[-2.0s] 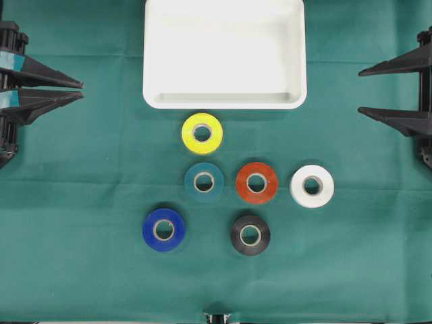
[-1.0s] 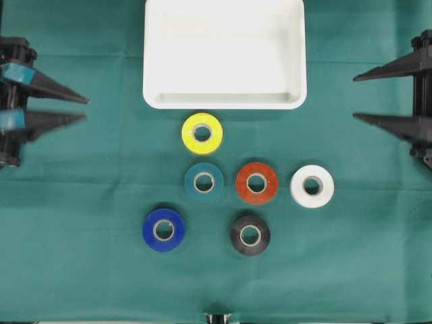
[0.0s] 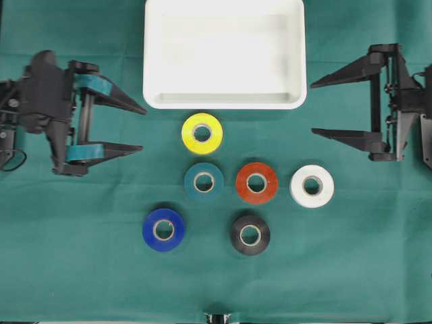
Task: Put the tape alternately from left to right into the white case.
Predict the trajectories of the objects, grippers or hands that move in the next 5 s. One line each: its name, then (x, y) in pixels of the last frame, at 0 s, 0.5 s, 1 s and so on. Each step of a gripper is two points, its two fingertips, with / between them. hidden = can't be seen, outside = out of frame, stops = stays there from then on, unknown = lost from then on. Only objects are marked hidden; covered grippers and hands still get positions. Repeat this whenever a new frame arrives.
robot's left gripper: (144, 108)/(139, 154) (168, 119)/(164, 162) (174, 124)/(170, 165) stops
robot's right gripper: (318, 135)/(316, 84) (292, 141)/(291, 93) (274, 146)/(273, 102) (273, 147)/(273, 102) (275, 155)/(274, 112) (295, 179)/(292, 137) (317, 186)/(314, 145) (317, 187)/(315, 147) (312, 189)/(312, 150) (311, 180)/(311, 160) (308, 173)/(308, 168)

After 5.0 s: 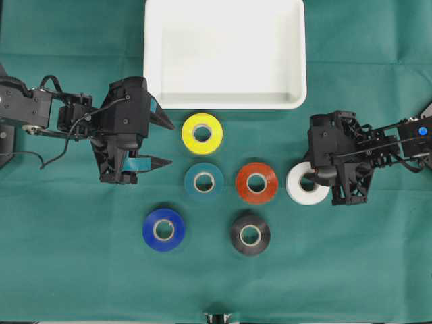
white tape roll: (308, 183) (306, 182) (301, 169) (277, 118) (251, 68) (234, 30) (232, 17) (231, 22) (229, 30) stops
robot's right gripper: (308, 173)/(308, 168) (307, 171)/(307, 166) (305, 165)/(306, 160) (282, 108)/(283, 103) (253, 55)/(255, 51) (236, 16)/(238, 12) (237, 4)/(240, 1) (236, 4)/(238, 0) (225, 18)/outside (225, 18)/outside (240, 44)/(259, 10)

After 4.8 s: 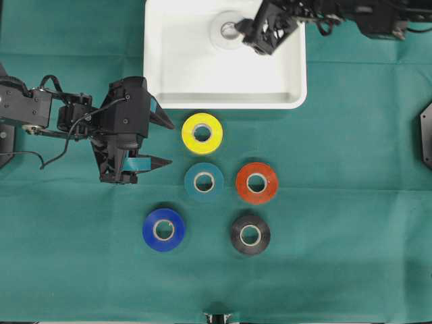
robot's left gripper: (174, 125)/(170, 165) (174, 125)/(170, 165) (174, 125)/(170, 165) (174, 125)/(170, 165) (174, 125)/(170, 165) (180, 142)/(173, 183) (194, 179)/(182, 220) (204, 184)/(194, 222) (205, 177)/(197, 213) (207, 179)/(199, 215) (203, 190)/(201, 200)
robot's right gripper: (232, 28)/outside (246, 66)/(262, 29) (262, 107)/(271, 67) (279, 136)/(283, 94) (282, 151)/(283, 108) (282, 151)/(283, 108) (282, 151)/(283, 108) (283, 151)/(284, 109) stops

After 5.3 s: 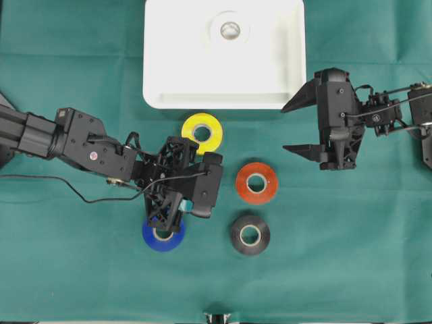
teal tape roll: (203, 183) (199, 192) (191, 171) (184, 121) (179, 84) (174, 72) (177, 74) (182, 76) stops
robot's left gripper: (204, 191)/(201, 201) (205, 208)/(202, 219) (194, 178)/(191, 189) (191, 131)/(190, 142) (183, 87)/(183, 98) (180, 79)/(180, 90) (178, 72)/(179, 100) (176, 66)/(177, 106) (177, 65)/(177, 107) (165, 97)/(160, 140) (168, 117)/(163, 162)

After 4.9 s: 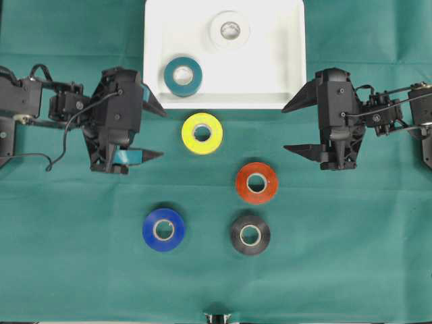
robot's left gripper: (167, 111)/(162, 156) (168, 124)/(162, 169) stops
robot's right gripper: (287, 152)/(287, 110) (287, 152)/(287, 110) (287, 154)/(287, 112) (288, 172)/(287, 131) (281, 176)/(280, 134) (258, 182)/(258, 142) (253, 188)/(252, 149) (251, 189)/(250, 150) (250, 183)/(250, 156) (250, 172)/(250, 168) (252, 171)/(252, 166)

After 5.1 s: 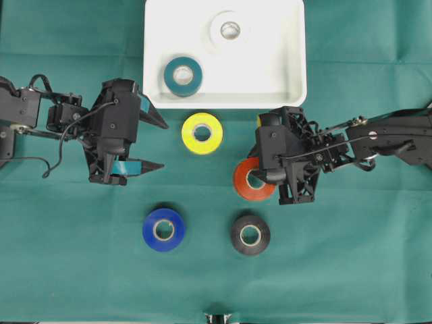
red tape roll: (255, 179) (252, 169) (246, 127) (233, 83) (230, 71) (230, 71) (227, 73) stops
robot's right gripper: (253, 170)/(253, 165) (251, 161)/(251, 156) (246, 115)/(247, 111) (235, 72)/(237, 68) (233, 59)/(235, 55) (233, 59)/(235, 55) (225, 75)/(242, 40) (226, 76)/(242, 41) (234, 109)/(245, 70) (244, 138)/(251, 97) (256, 152)/(260, 110)

